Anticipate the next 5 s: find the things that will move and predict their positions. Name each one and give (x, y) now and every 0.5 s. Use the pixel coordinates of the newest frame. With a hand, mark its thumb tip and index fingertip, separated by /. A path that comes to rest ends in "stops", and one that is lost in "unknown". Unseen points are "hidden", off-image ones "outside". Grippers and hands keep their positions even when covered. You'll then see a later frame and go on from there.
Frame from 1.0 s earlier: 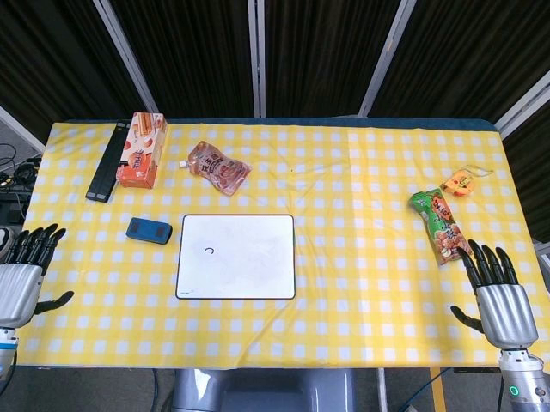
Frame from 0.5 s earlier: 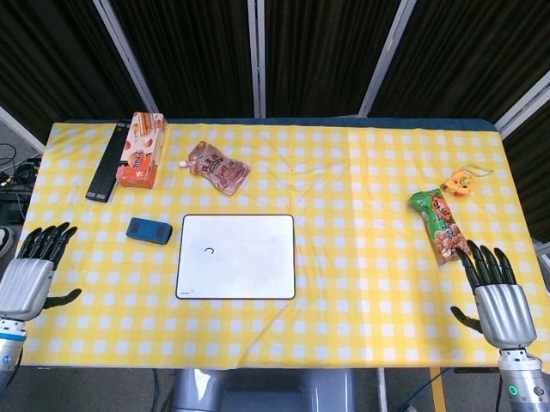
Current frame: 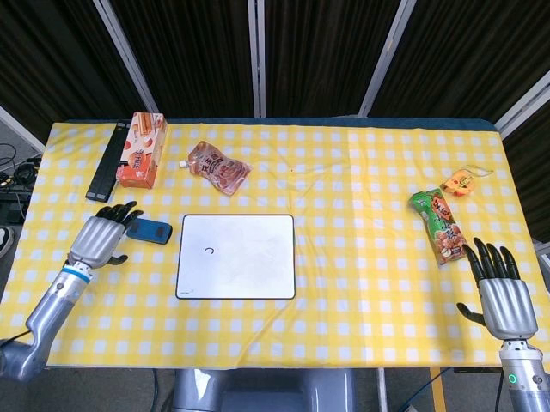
blue whiteboard eraser: (149, 231) (149, 231) (149, 231) (155, 227) (183, 233) (200, 239) (204, 244) (205, 248) (197, 244) (208, 252) (206, 250)
left robot hand: (127, 257)/(143, 212) (149, 243)/(164, 209) (145, 243)/(158, 212) (150, 239)/(164, 213) (180, 244)/(197, 222) (201, 248)/(219, 228) (207, 252)/(225, 234) (208, 256)/(227, 239) (200, 253)/(218, 235) (210, 261)/(229, 243) (208, 259)/(227, 239)
right robot hand: (458, 304)/(464, 245) (464, 304)/(471, 245) (462, 304)/(467, 245) (462, 304)/(469, 245) (464, 303)/(472, 244) (469, 303)/(478, 243) stops

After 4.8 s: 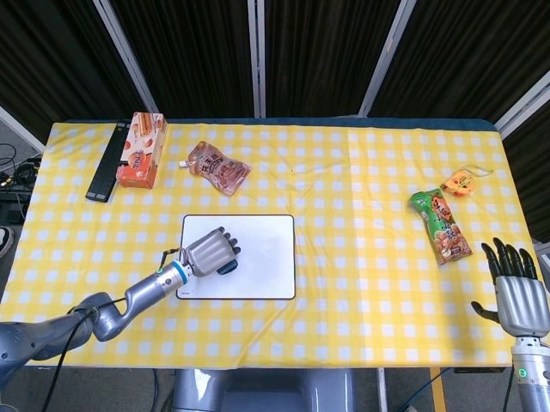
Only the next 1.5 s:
blue whiteboard eraser: (217, 259) (190, 236) (150, 228) (144, 230)
left robot hand: (220, 268)/(240, 250) (189, 245)/(208, 224) (149, 237)/(165, 213) (139, 242)/(162, 200)

